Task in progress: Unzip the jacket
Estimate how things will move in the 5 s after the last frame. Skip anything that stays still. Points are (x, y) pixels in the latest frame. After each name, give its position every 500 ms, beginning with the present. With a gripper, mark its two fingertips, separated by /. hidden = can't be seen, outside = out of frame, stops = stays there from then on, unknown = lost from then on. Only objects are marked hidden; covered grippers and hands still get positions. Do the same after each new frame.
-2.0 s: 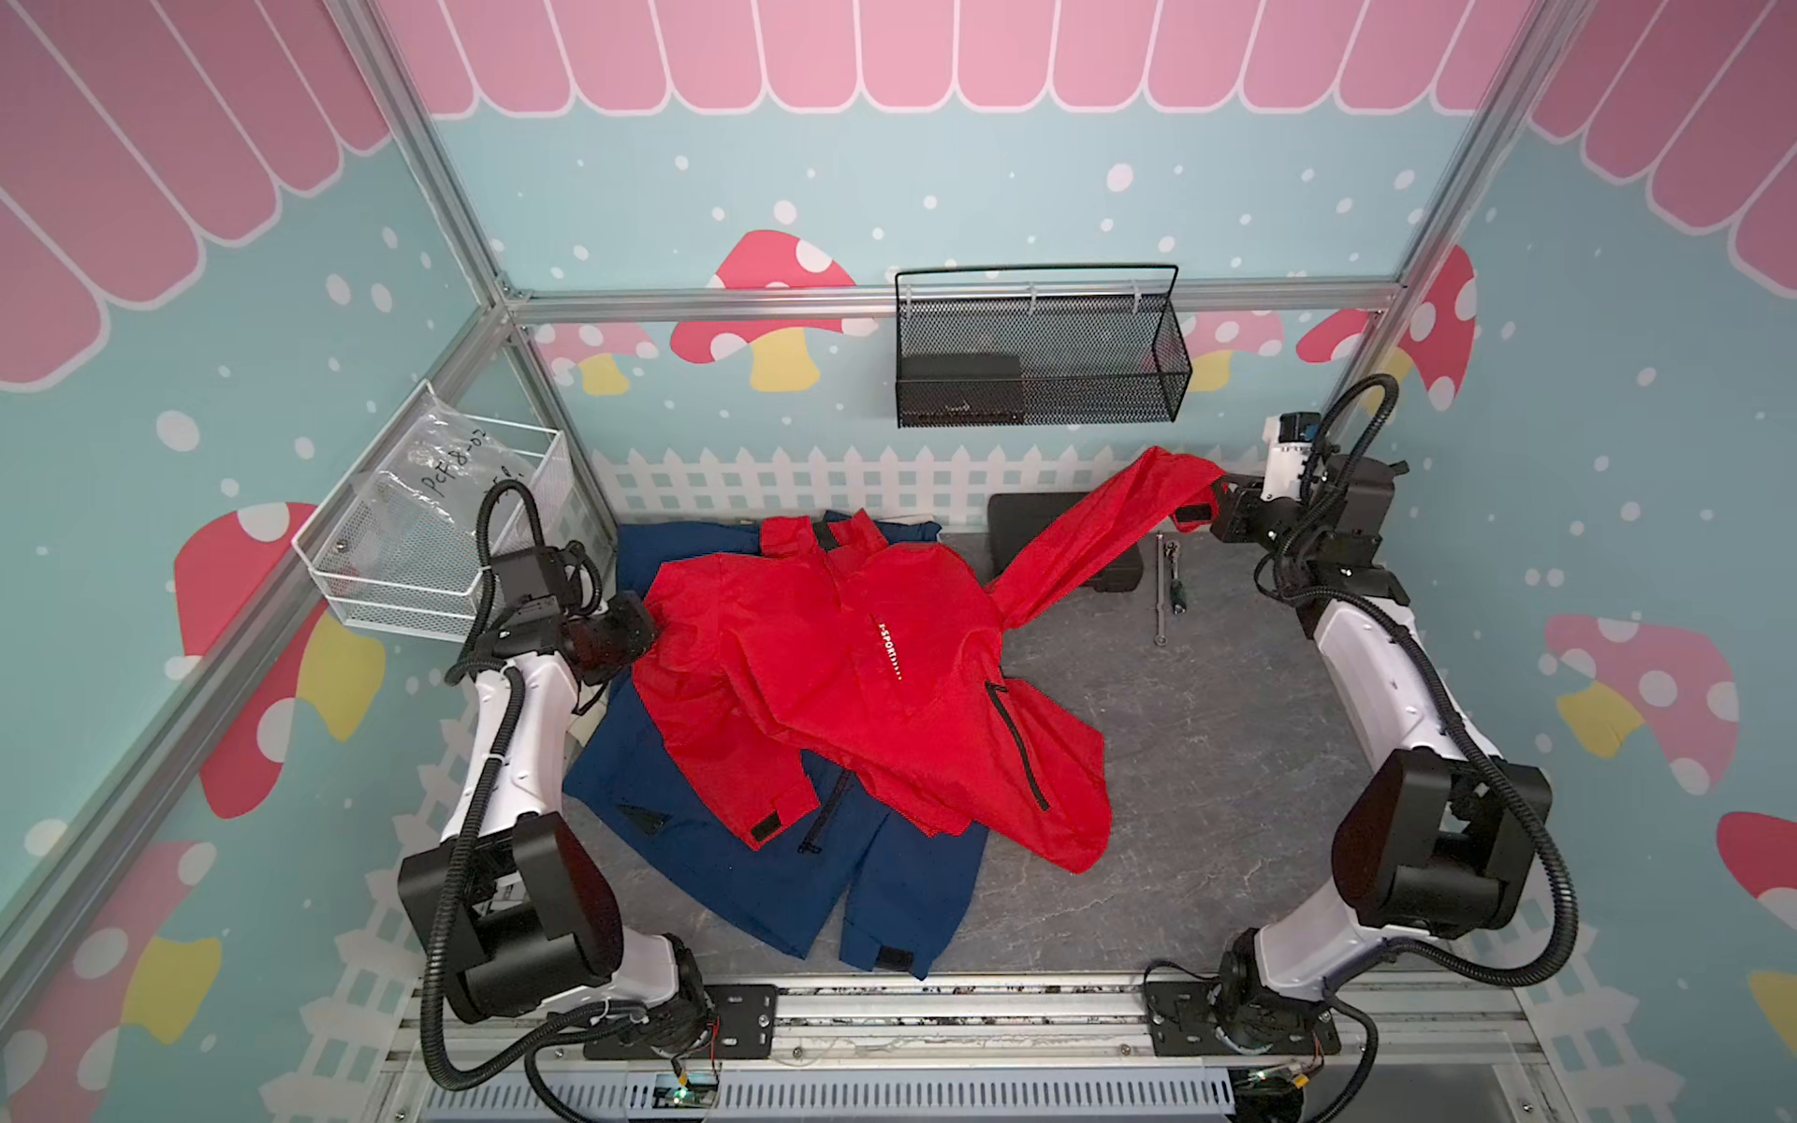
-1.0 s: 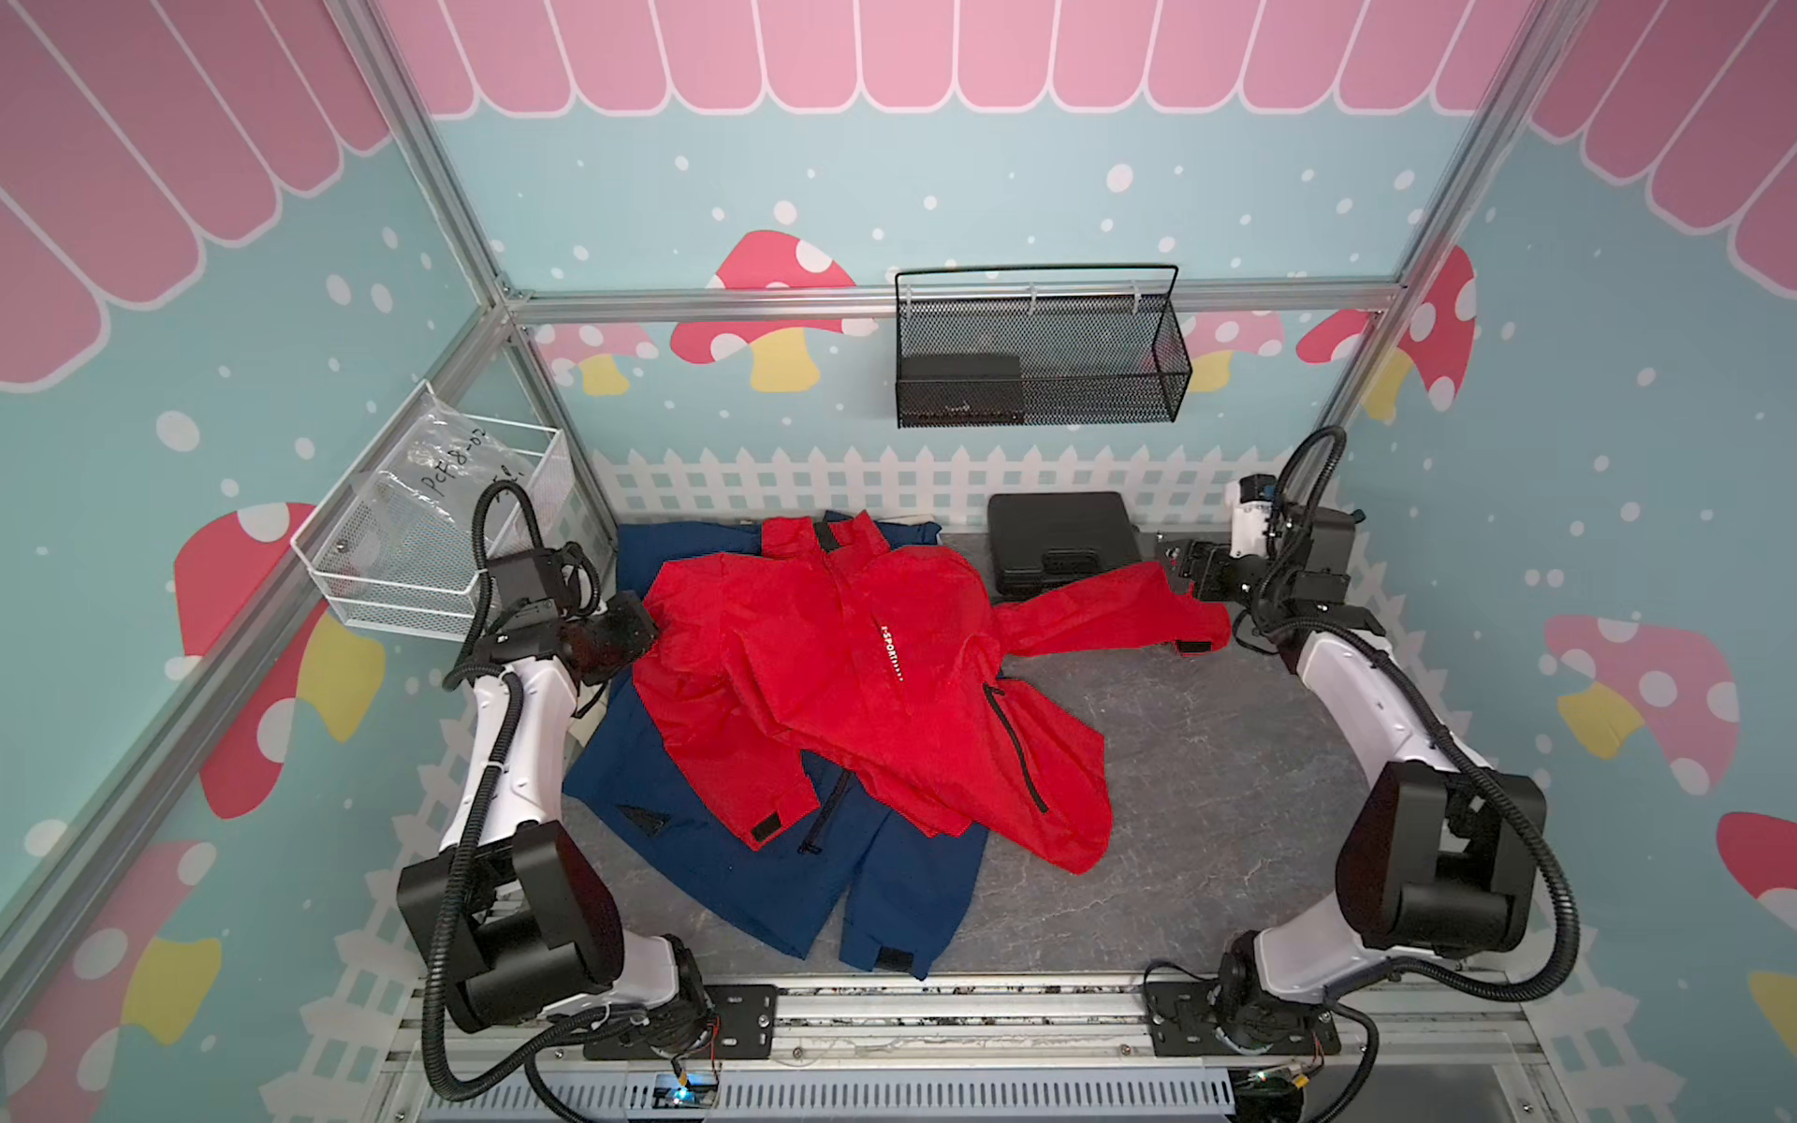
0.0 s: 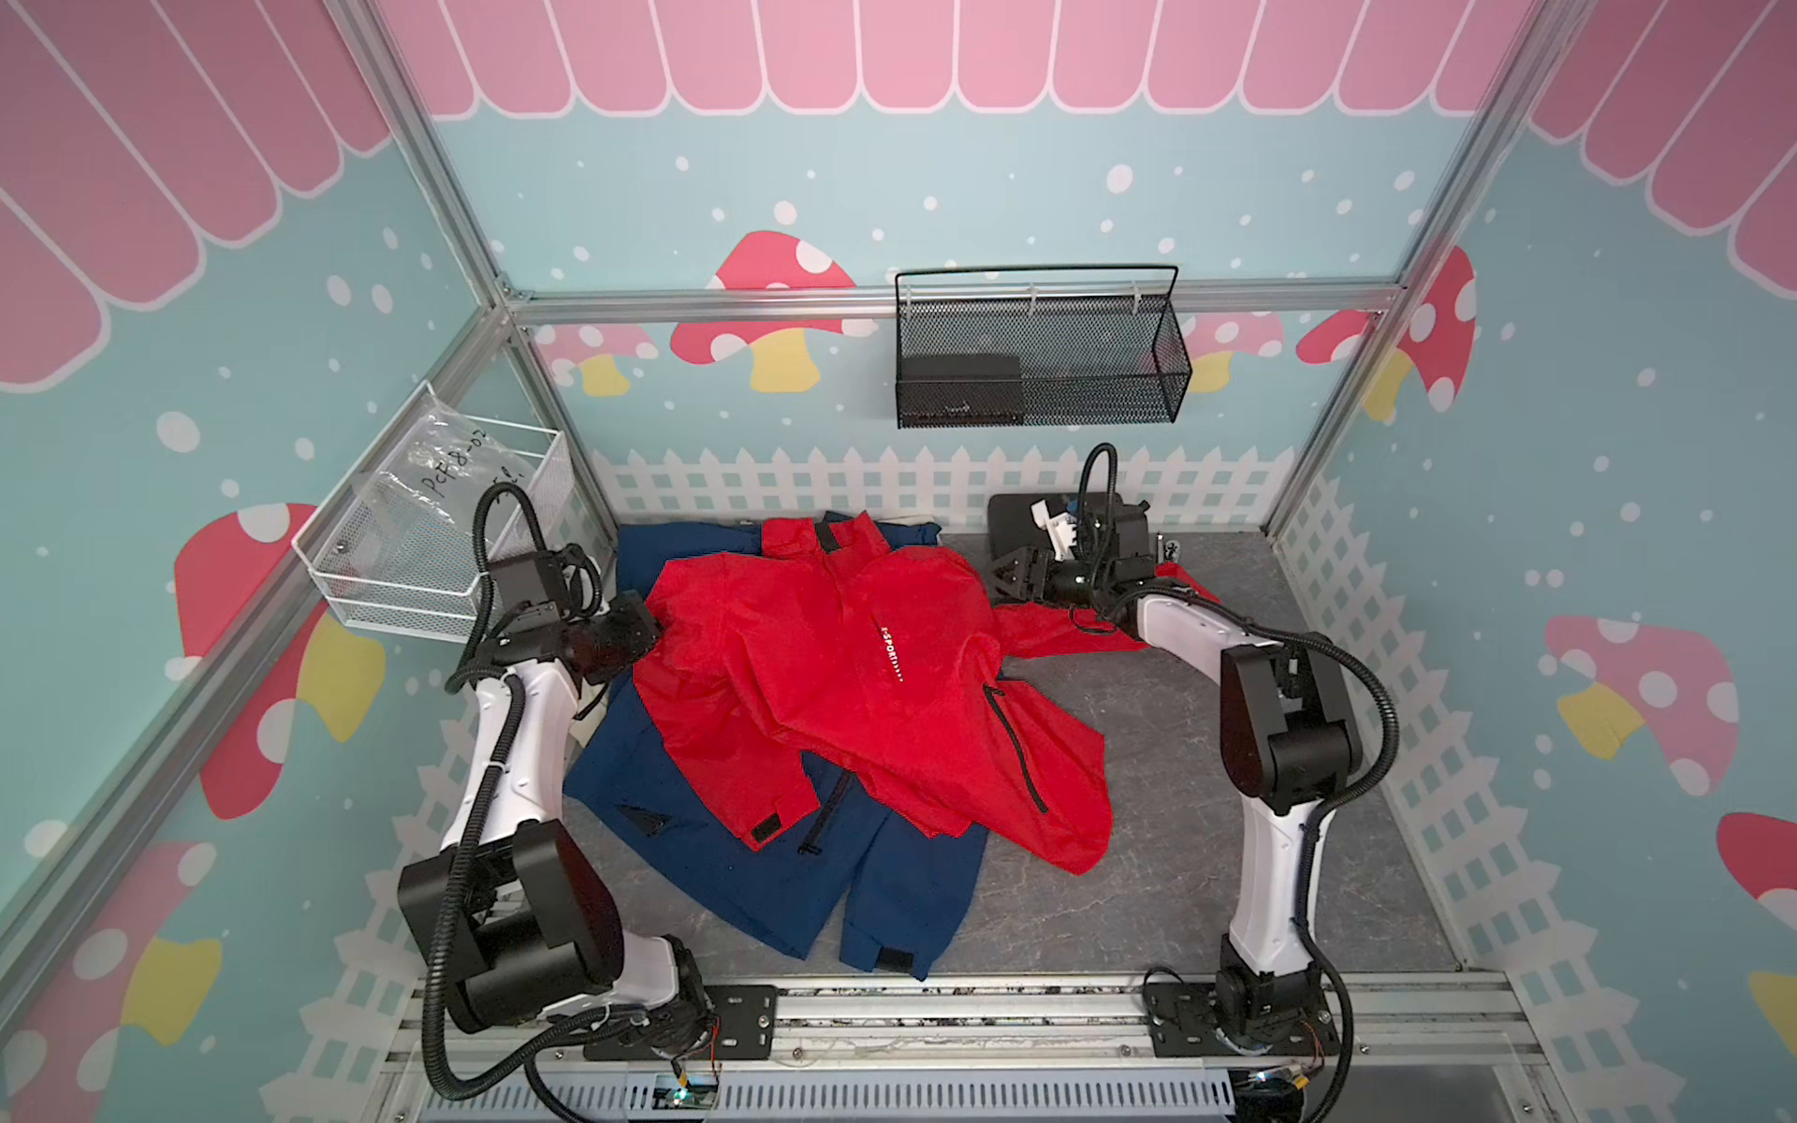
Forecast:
red jacket: (876, 671) (878, 671) (881, 669) (882, 641) (898, 531) (922, 554) (931, 654) (936, 724) stops
robot's left gripper: (651, 627)/(652, 626) (654, 625)/(655, 625) (656, 625)/(657, 624) (663, 604)/(664, 603) (594, 390)/(595, 389) (529, 336)/(530, 336) (629, 399)/(630, 398) (673, 562)/(709, 534) (716, 665)/(749, 637) (768, 702)/(803, 682) (762, 736)/(801, 715)
robot's right gripper: (1082, 549)/(1121, 542) (984, 570)/(1006, 579) (939, 576)/(957, 583) (968, 535)/(968, 535) (1152, 377)/(1154, 376) (1313, 388)/(1316, 387) (1145, 391)/(1148, 390) (1078, 533)/(1136, 516) (1087, 617)/(1125, 614) (1089, 658)/(1122, 659) (1088, 673)/(1121, 677)

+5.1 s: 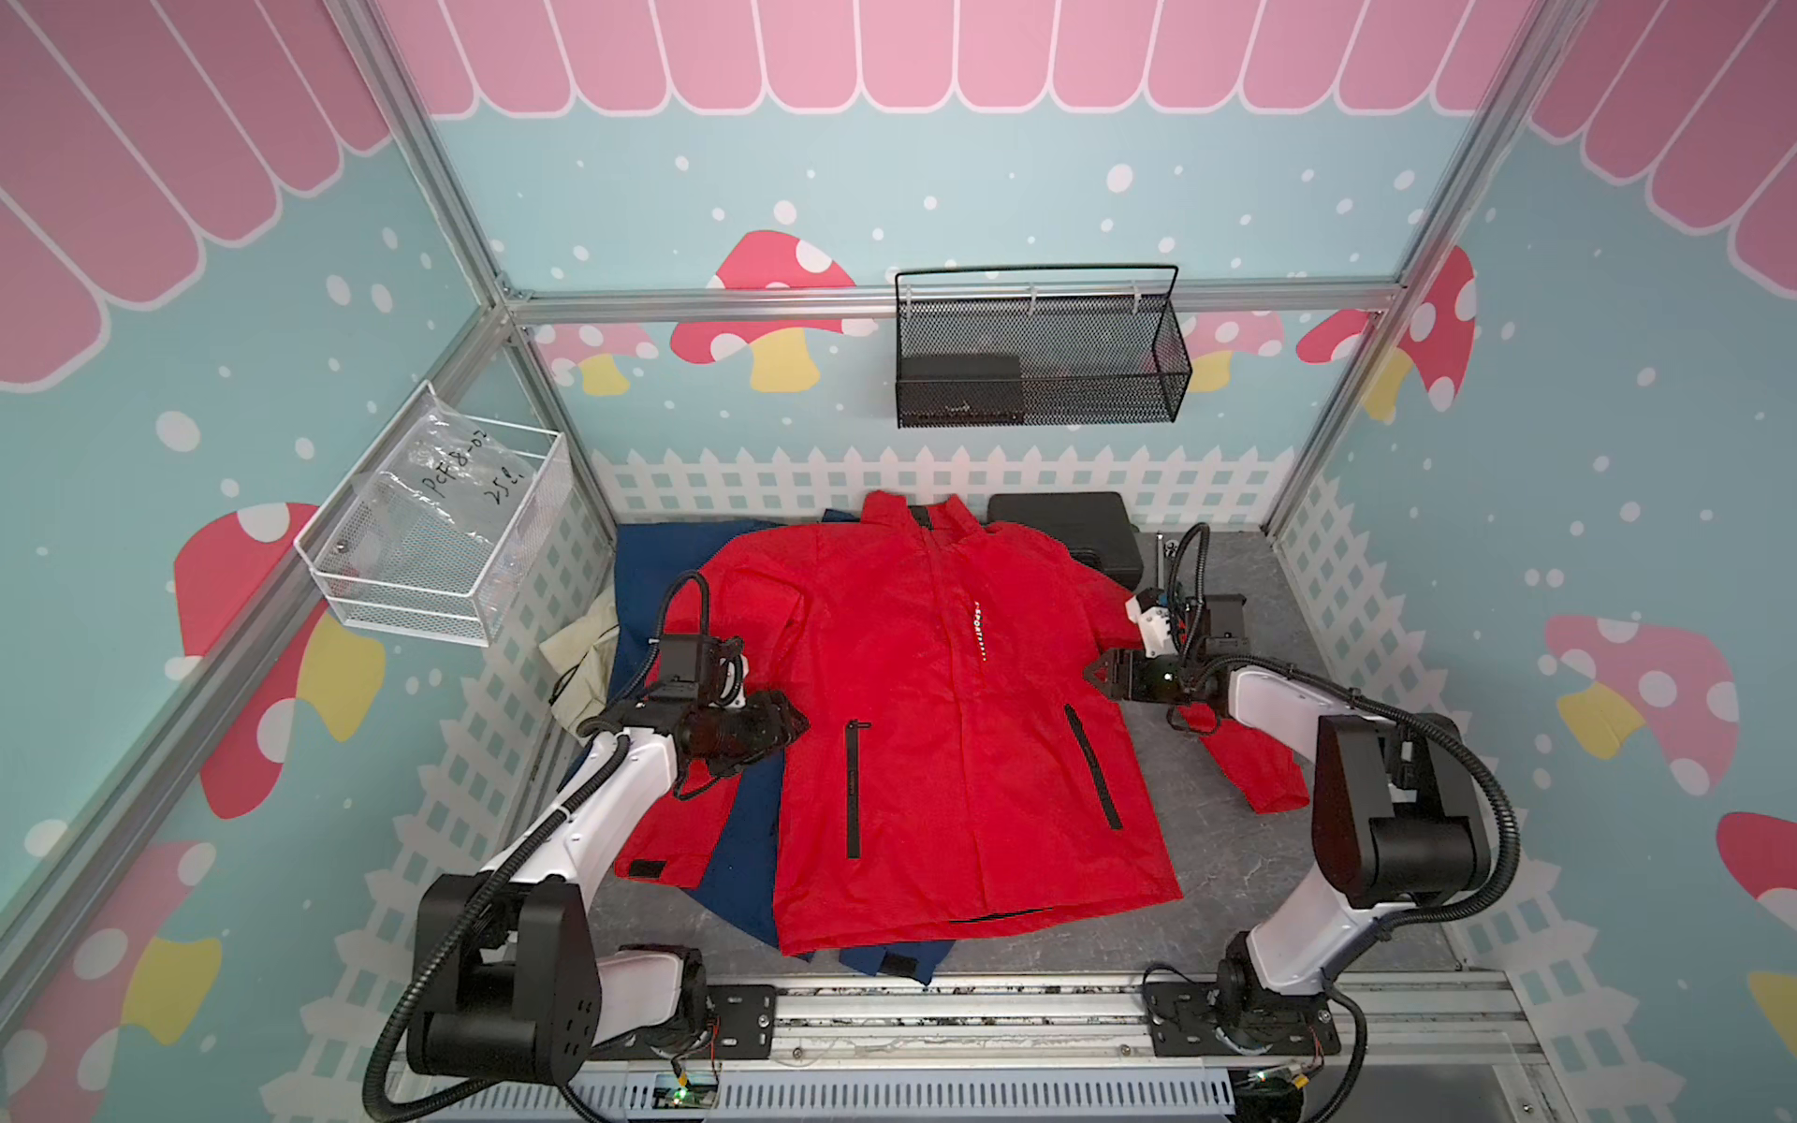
robot's left gripper: (767, 746)/(806, 724) (796, 754)/(805, 747) (787, 755)/(787, 754) (780, 758)/(785, 755) (755, 625)/(803, 613) (857, 555)/(902, 557) (876, 531)/(919, 533) (896, 536)/(915, 536) (931, 536)/(932, 536) (944, 507)/(945, 508) (956, 501)/(957, 502)
robot's right gripper: (1085, 673)/(1117, 677) (1087, 684)/(1103, 685) (1107, 677)/(1108, 677) (1113, 689)/(1120, 690) (1077, 607)/(1111, 604) (1032, 600)/(1062, 599) (1025, 604)/(1055, 603) (1027, 607)/(1057, 605) (1008, 603)/(1031, 602) (980, 564)/(1003, 559) (961, 540)/(978, 535)

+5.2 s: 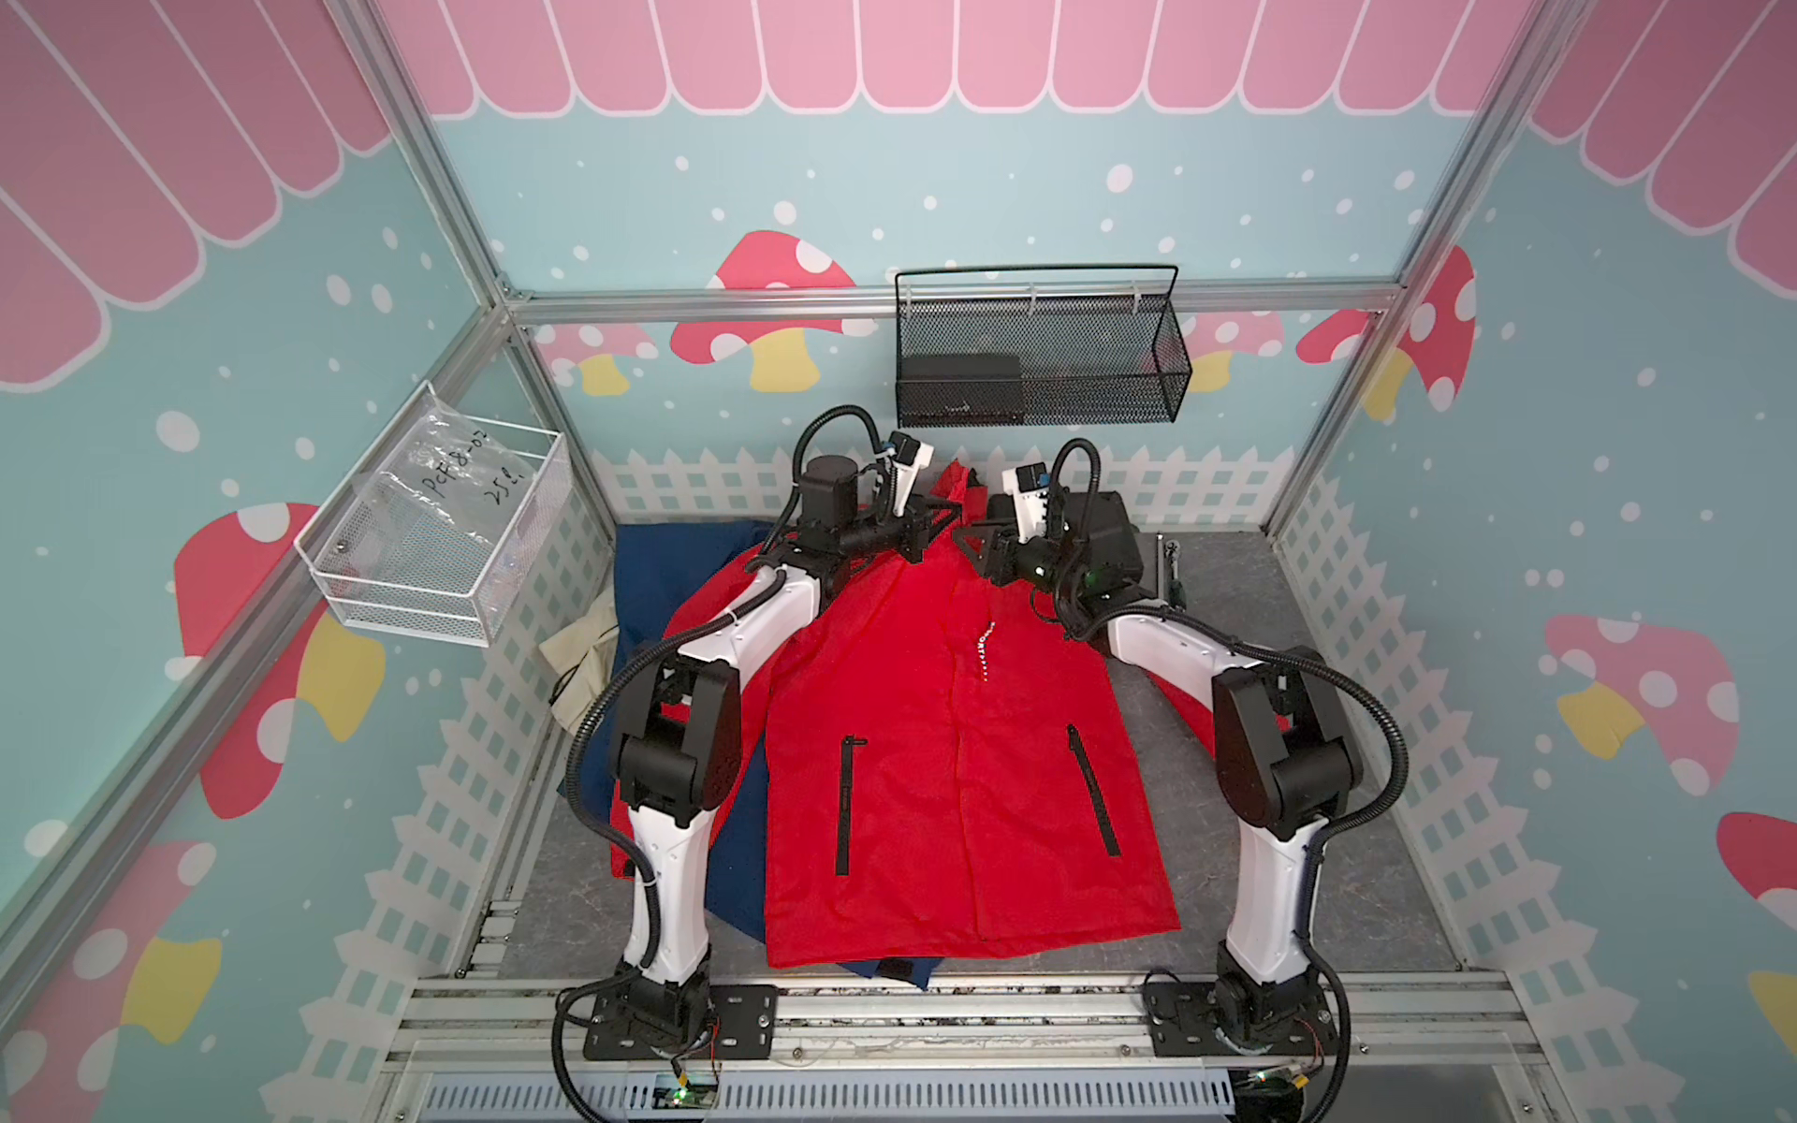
robot's left gripper: (960, 507)/(961, 508) (959, 507)/(959, 508) (954, 509)/(955, 510) (906, 489)/(934, 494) (909, 483)/(953, 488) (913, 474)/(947, 523) (931, 480)/(944, 530) (947, 510)/(952, 539) (952, 528)/(954, 542) (956, 524)/(957, 525) (966, 523)/(966, 524)
robot's right gripper: (953, 532)/(971, 527) (957, 510)/(966, 510) (960, 507)/(962, 507) (980, 512)/(981, 512) (982, 524)/(983, 524) (980, 536)/(981, 535) (981, 543)/(982, 543) (981, 548)/(982, 548) (981, 552)/(982, 551) (1002, 540)/(1003, 539) (1001, 547)/(1005, 541)

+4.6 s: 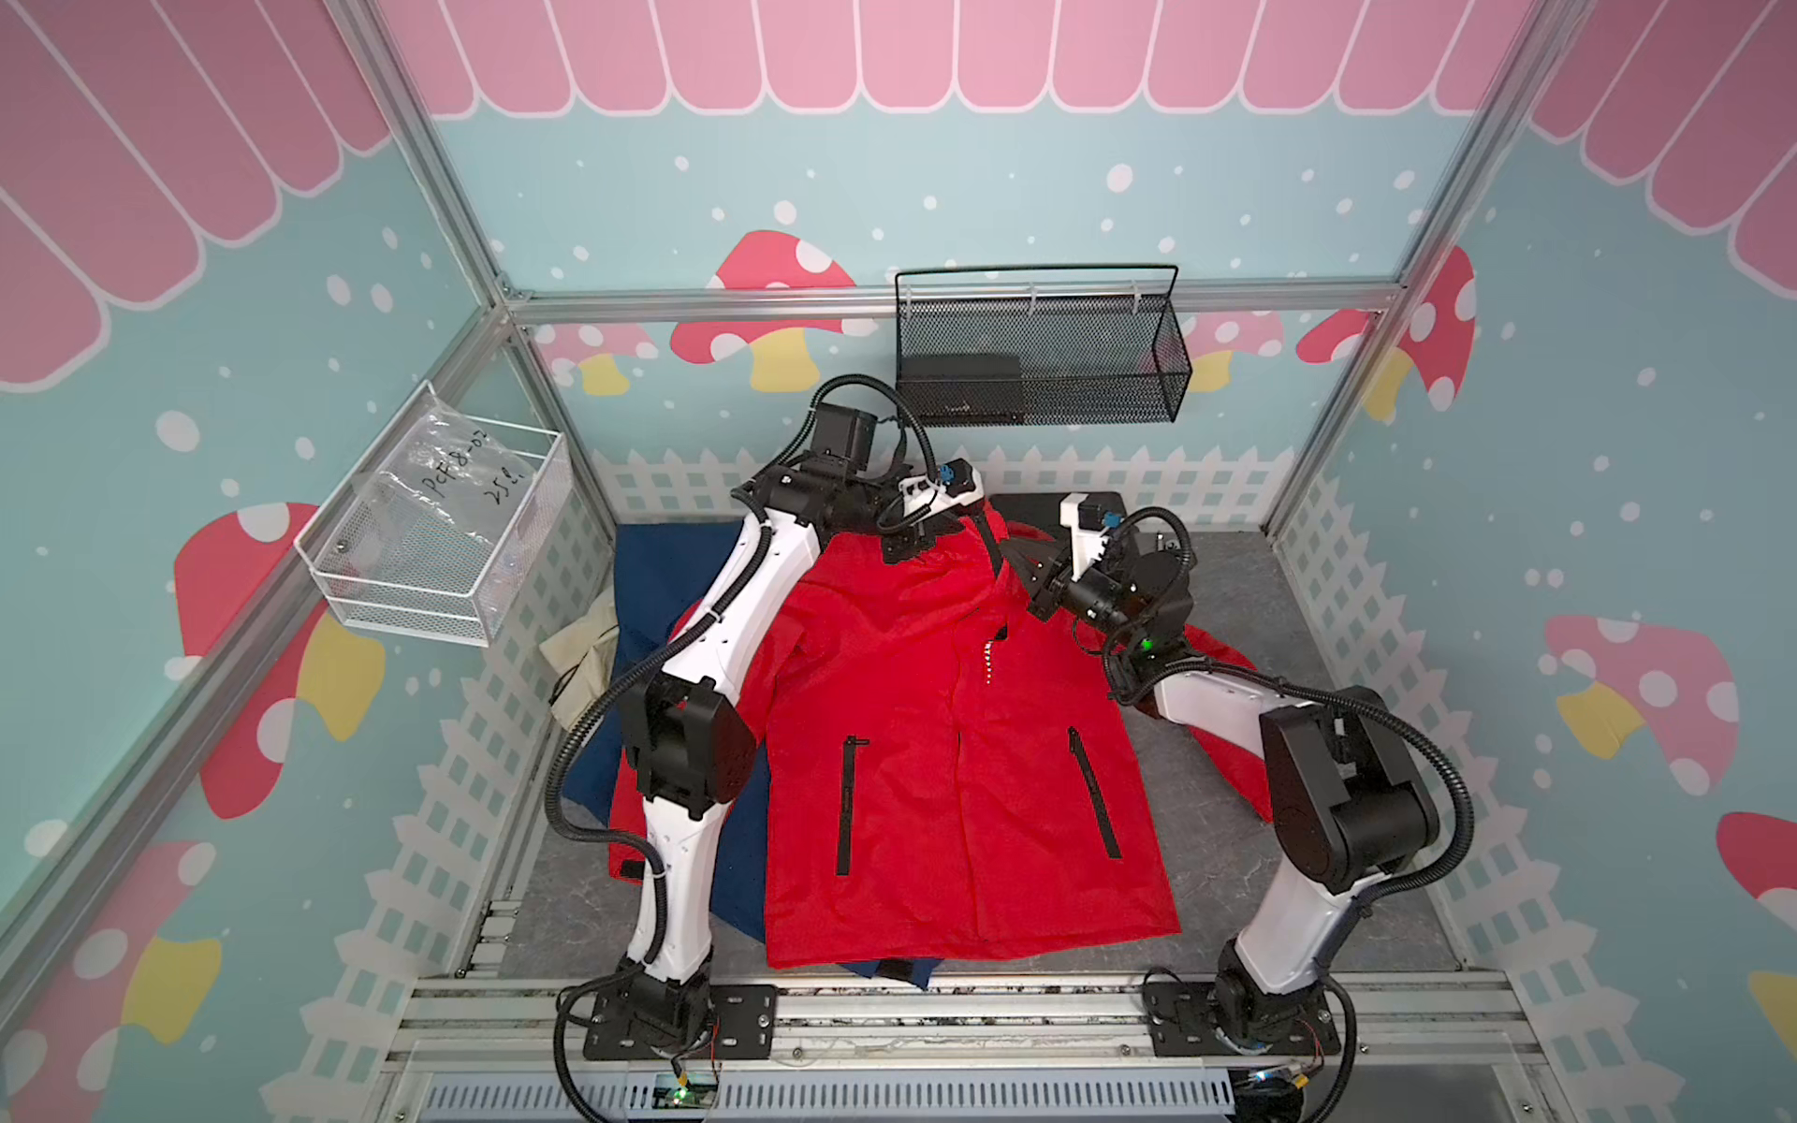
robot's left gripper: (958, 524)/(958, 526) (970, 524)/(970, 525) (982, 537)/(982, 538) (989, 562)/(989, 564) stops

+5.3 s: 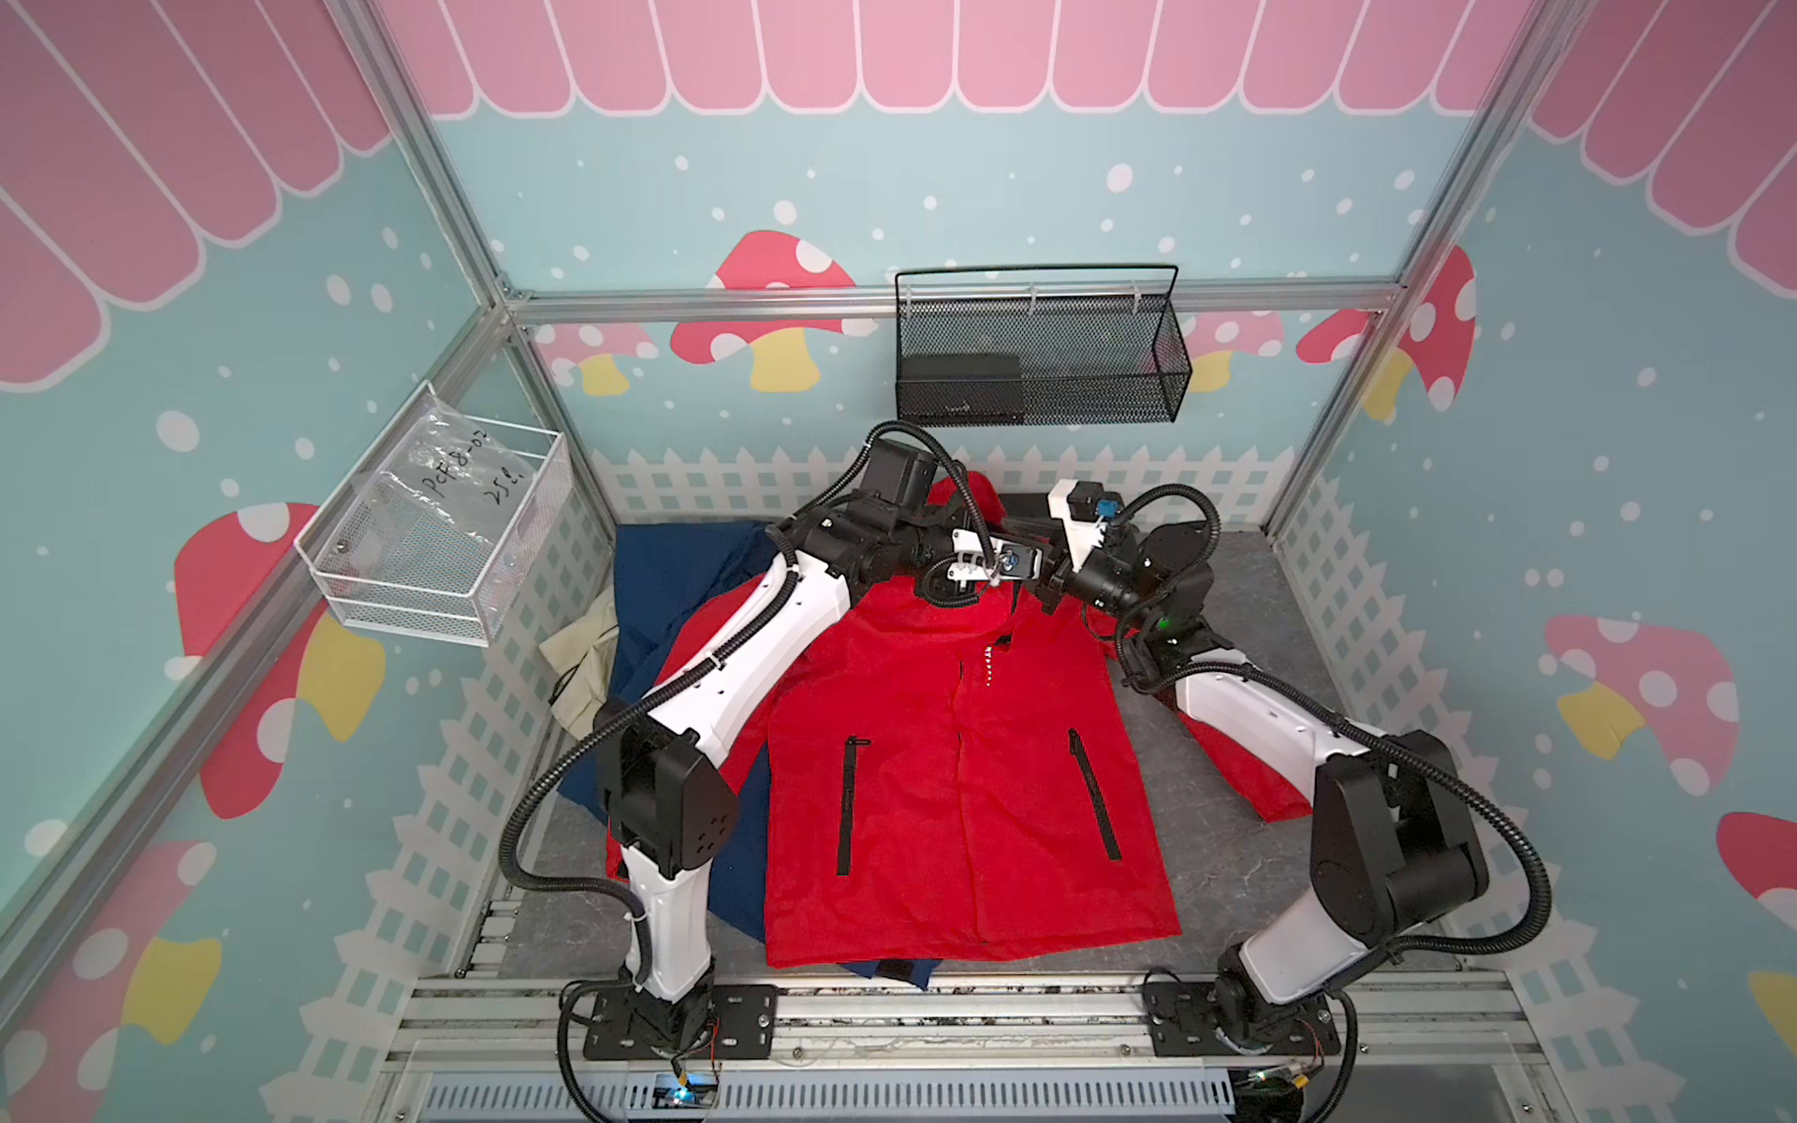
robot's left gripper: (1000, 560)/(1000, 562) (999, 559)/(999, 561) (1000, 558)/(999, 560) (1001, 555)/(1001, 556) (1005, 561)/(1005, 563) (1013, 540)/(1013, 542) (1004, 534)/(1005, 535) (998, 531)/(998, 533) (994, 526)/(994, 527) (974, 516)/(979, 560) (994, 528)/(997, 552)
robot's right gripper: (991, 536)/(1001, 522) (998, 528)/(1006, 521) (1007, 533)/(1014, 528) (1021, 533)/(1023, 532) (1041, 557)/(1042, 556) (1055, 550)/(1056, 550) (1047, 544)/(1048, 544) (1038, 545)/(1039, 545) (1034, 539)/(1035, 539) (1022, 544)/(1023, 544) (1017, 544)/(1018, 544)

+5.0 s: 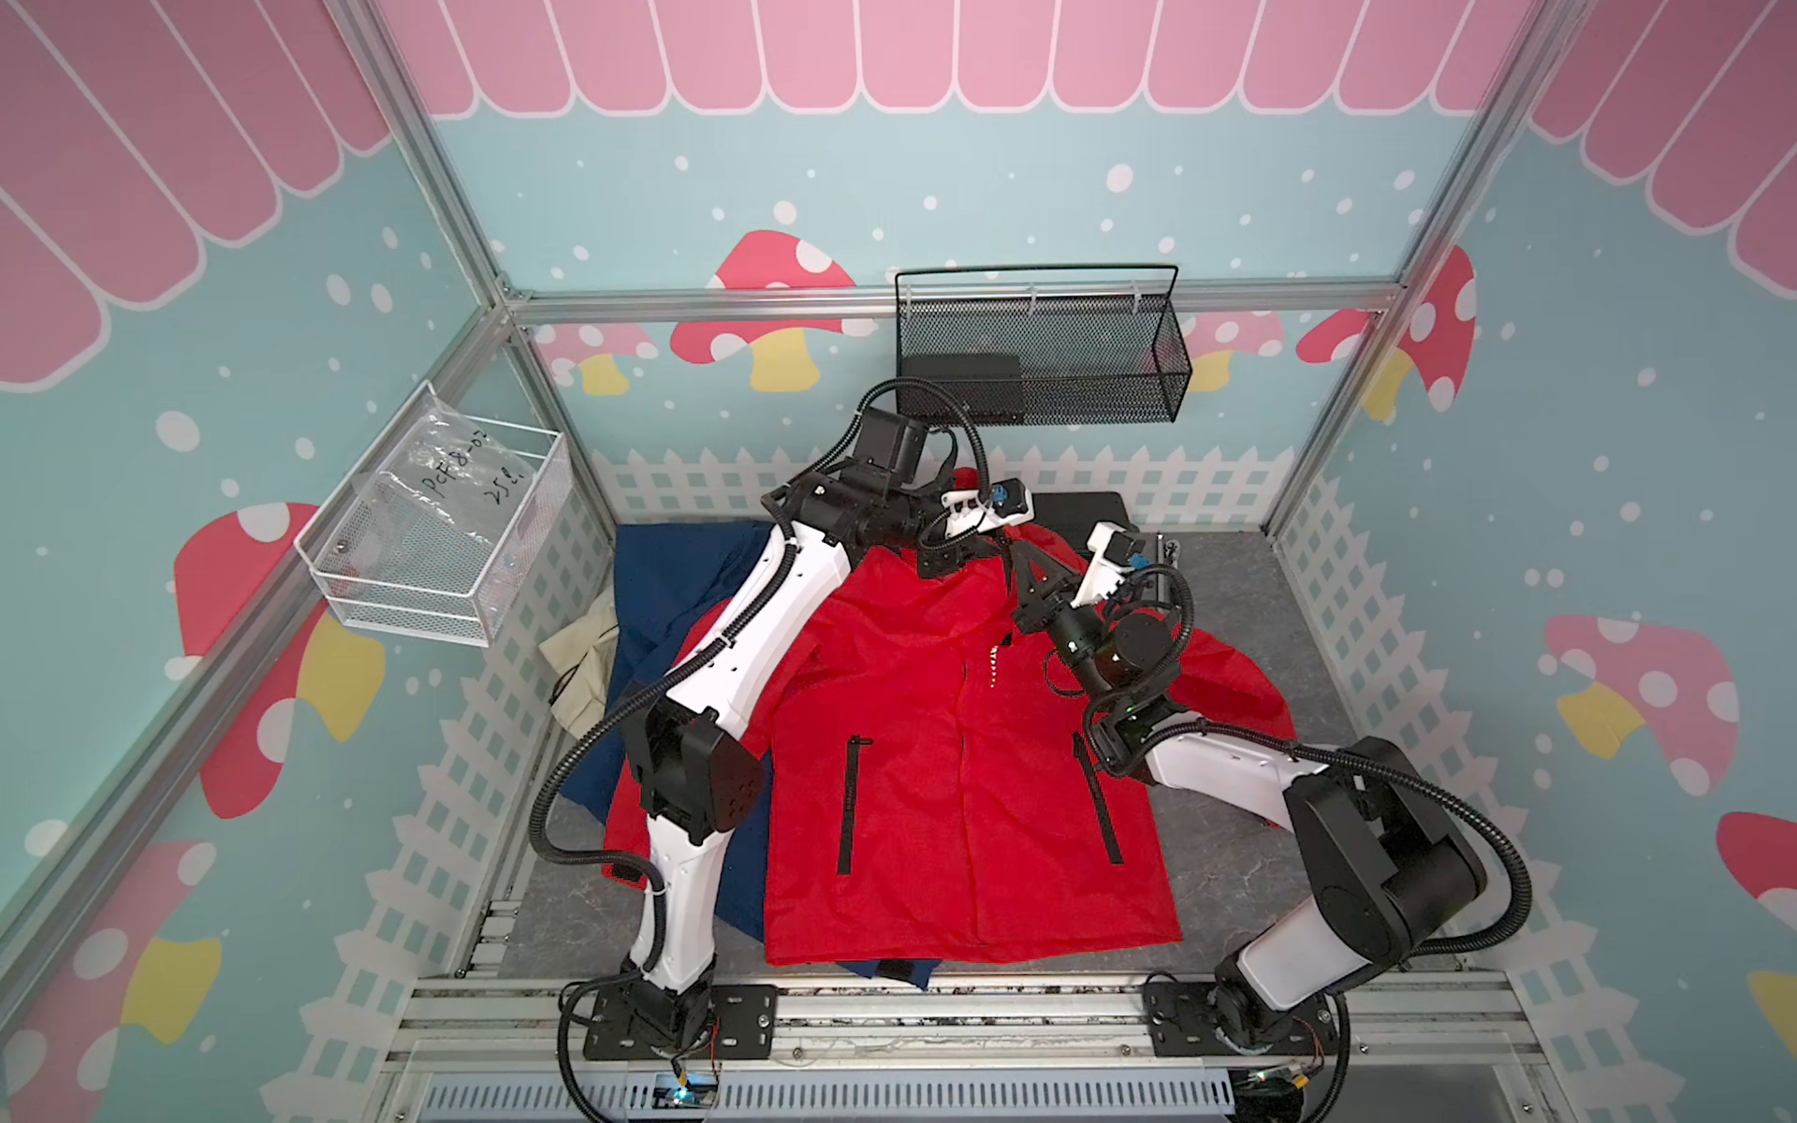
robot's left gripper: (994, 528)/(997, 552) (990, 531)/(993, 552) (991, 539)/(992, 540) (991, 534)/(991, 536) (986, 526)/(986, 527) (984, 525)/(985, 526) (973, 505)/(973, 506) (974, 487)/(975, 489) (974, 493)/(974, 494) (986, 499)/(986, 500) (984, 504)/(984, 505)
robot's right gripper: (1017, 544)/(1018, 544) (1016, 544)/(1017, 544) (1019, 541)/(1020, 541) (1019, 544)/(1020, 544) (1015, 535)/(1016, 535) (1015, 538)/(1015, 539) (1029, 533)/(1051, 529) (1016, 557)/(1043, 529) (972, 545)/(992, 522) (961, 526)/(983, 513) (986, 518)/(1005, 511)

